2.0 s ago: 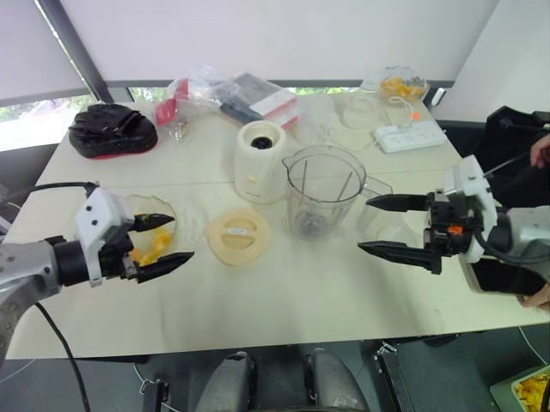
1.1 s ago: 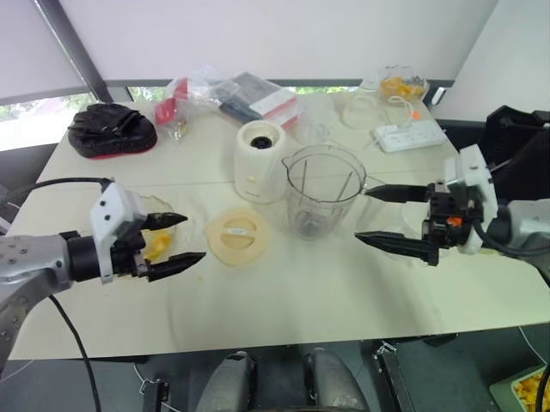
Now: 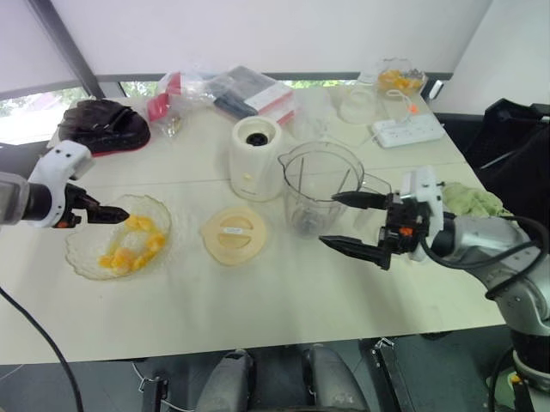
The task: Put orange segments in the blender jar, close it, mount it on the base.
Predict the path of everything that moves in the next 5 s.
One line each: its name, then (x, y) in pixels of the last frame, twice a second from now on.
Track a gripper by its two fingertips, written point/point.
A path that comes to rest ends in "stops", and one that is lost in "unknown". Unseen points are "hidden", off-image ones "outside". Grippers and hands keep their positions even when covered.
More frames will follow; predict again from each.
orange segment: (123, 259) (125, 256) (125, 255) (125, 255) (125, 255) (125, 255) (125, 255) (124, 251) (113, 225) (151, 111) (315, 93)
left gripper: (130, 215)/(123, 212) (110, 246)/(106, 239) (140, 251)/(136, 243) (147, 253)/(142, 244) (145, 253)/(139, 243) (138, 256)/(133, 245) (136, 259)/(132, 248) (137, 253)/(134, 248) (123, 223)/(120, 218) (157, 112)/(152, 106) (320, 94)/(315, 87)
right gripper: (319, 238)/(331, 197) (305, 244)/(315, 203) (304, 244)/(315, 203) (305, 244)/(316, 203) (305, 243)/(317, 203) (305, 243)/(317, 203) (305, 243)/(317, 203) (305, 244)/(317, 203) (306, 245)/(318, 203) (313, 242)/(328, 202) (322, 240)/(347, 204)

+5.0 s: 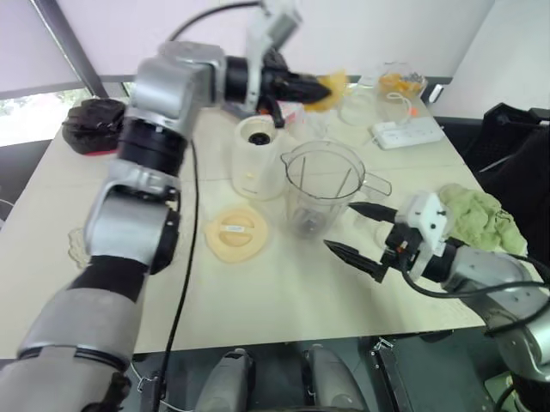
orange segment: (327, 92) (323, 170) (308, 218) (309, 219) (310, 219) (308, 219) (312, 220) (312, 220) (306, 218) stops
left gripper: (331, 94)/(327, 87) (326, 173)/(321, 160) (333, 175)/(330, 141) (259, 191)/(257, 154) (271, 255)/(273, 214) (282, 259)/(283, 217) (281, 256)/(280, 215) (280, 252)/(279, 213) (279, 250)/(277, 210) stops
right gripper: (323, 240)/(348, 204) (332, 243)/(361, 209) (332, 245)/(362, 212) (361, 229)/(399, 203) (449, 186)/(496, 200) (433, 218)/(493, 218) (430, 242)/(487, 249) (429, 253)/(481, 262) (432, 249)/(479, 258) (432, 243)/(470, 250) (431, 234)/(453, 239)

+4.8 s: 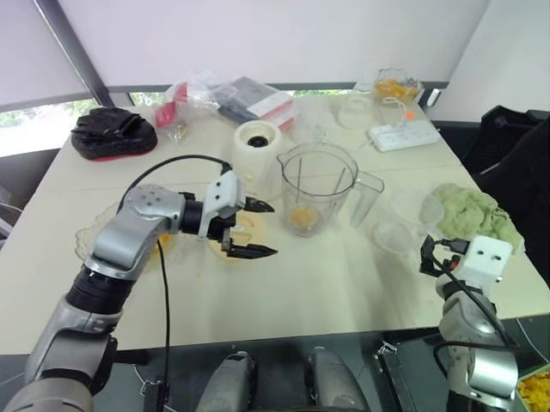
translucent measuring cup: (410, 221) (413, 221) (415, 221) (418, 222) (418, 222) (409, 193) (395, 144) (381, 116) (366, 123) (355, 129) (351, 131)
left gripper: (278, 251)/(275, 211) (276, 251)/(273, 210) (276, 250)/(273, 209) (276, 249)/(272, 208) (274, 248)/(271, 207) (276, 244)/(270, 204) (279, 237)/(268, 200) (280, 232)/(266, 197) stops
right gripper: (429, 235)/(455, 241) (435, 233)/(449, 237) (440, 230)/(450, 233) (445, 228)/(453, 230) (445, 226)/(454, 228) (438, 186)/(447, 185) (429, 120)/(439, 116) (414, 78)/(423, 72) (392, 76)/(398, 71) (377, 82)/(382, 78) (373, 86)/(377, 81)

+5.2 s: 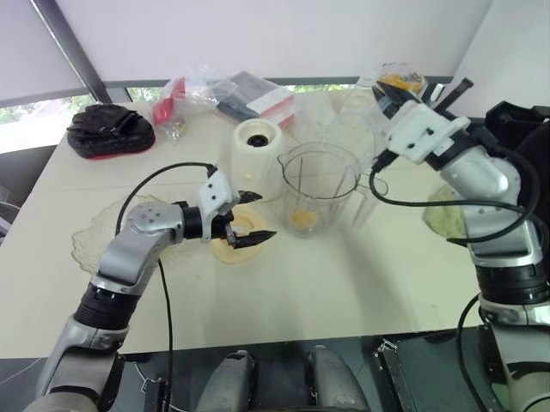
translucent measuring cup: (351, 131) (349, 132) (369, 128) (402, 138) (421, 160) (412, 174) (406, 179) (403, 186) (405, 189) stops
right gripper: (372, 87)/(376, 82) (370, 88)/(374, 83) (400, 92)/(406, 87) (437, 120)/(446, 117) (451, 160)/(460, 161) (436, 181)/(445, 183) (429, 189)/(439, 191) (423, 194)/(438, 196) (422, 198)/(445, 201) (416, 202)/(450, 206) (402, 204)/(440, 204)

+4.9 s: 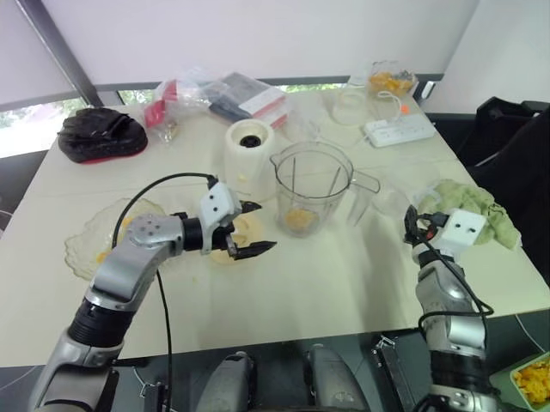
orange segment: (300, 218) (298, 219) (301, 220) (306, 219) (309, 218) stops
translucent measuring cup: (407, 190) (408, 191) (409, 191) (415, 191) (418, 191) (418, 191) (418, 191) (417, 191) (418, 192) (423, 195) (423, 195)
clear blender jar: (314, 189) (306, 189) (317, 191) (324, 191) (328, 191) (328, 191) (328, 191) (327, 191) (328, 191) stops
beige blender lid: (231, 237) (232, 235) (233, 235) (236, 233) (239, 231) (238, 231) (238, 231) (237, 233) (239, 233) (244, 232) (252, 231)
left gripper: (277, 243)/(262, 207) (254, 238)/(243, 203) (233, 240)/(229, 205) (224, 247)/(229, 214) (226, 250)/(233, 220) (237, 243)/(241, 214) (241, 242)/(244, 213) (242, 240)/(243, 223) (242, 239)/(244, 224) (248, 235)/(248, 223) (257, 232)/(256, 221)
right gripper: (411, 205)/(452, 210) (368, 197)/(393, 181) (370, 191)/(391, 165) (337, 218)/(349, 183) (323, 241)/(334, 205) (320, 249)/(333, 213) (321, 247)/(335, 211) (322, 245)/(337, 209) (323, 243)/(338, 209) (329, 236)/(346, 203) (344, 214)/(369, 189)

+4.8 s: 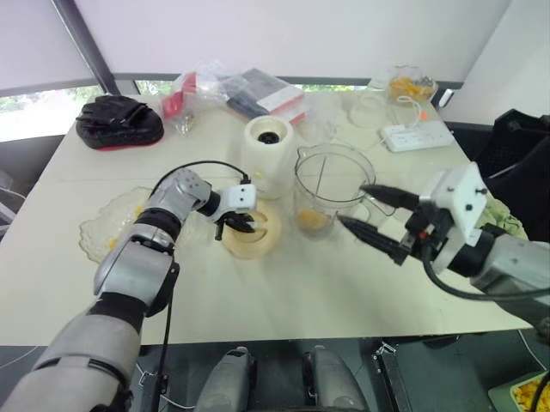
orange segment: (313, 219) (312, 219) (312, 219) (311, 219) (309, 220) (310, 224) (311, 227) (309, 227) (306, 228) (299, 228) (299, 228)
translucent measuring cup: (423, 195) (422, 195) (422, 195) (421, 194) (418, 194) (416, 193) (414, 193) (412, 192) (406, 191) (398, 187) (398, 187)
clear blender jar: (333, 191) (332, 191) (332, 191) (331, 191) (329, 192) (329, 194) (328, 196) (324, 196) (319, 196) (310, 195) (310, 195)
beige blender lid: (251, 230) (255, 232) (258, 233) (259, 234) (254, 235) (250, 234) (244, 230) (233, 215) (230, 170) (263, 136) (314, 157)
left gripper: (255, 231)/(254, 221) (259, 233)/(258, 223) (263, 235)/(261, 224) (263, 236)/(262, 225) (259, 236)/(258, 226) (255, 235)/(254, 225) (249, 231)/(247, 221) (238, 216)/(235, 205) (235, 172)/(232, 159) (267, 139)/(266, 123) (317, 160)/(319, 145)
right gripper: (337, 215)/(359, 187) (356, 211)/(383, 191) (366, 215)/(396, 200) (366, 223)/(395, 210) (366, 218)/(394, 210) (364, 208)/(389, 204) (363, 198)/(381, 195) (362, 191)/(376, 190) (360, 190)/(369, 189) (352, 189)/(360, 188) (352, 192)/(361, 190)

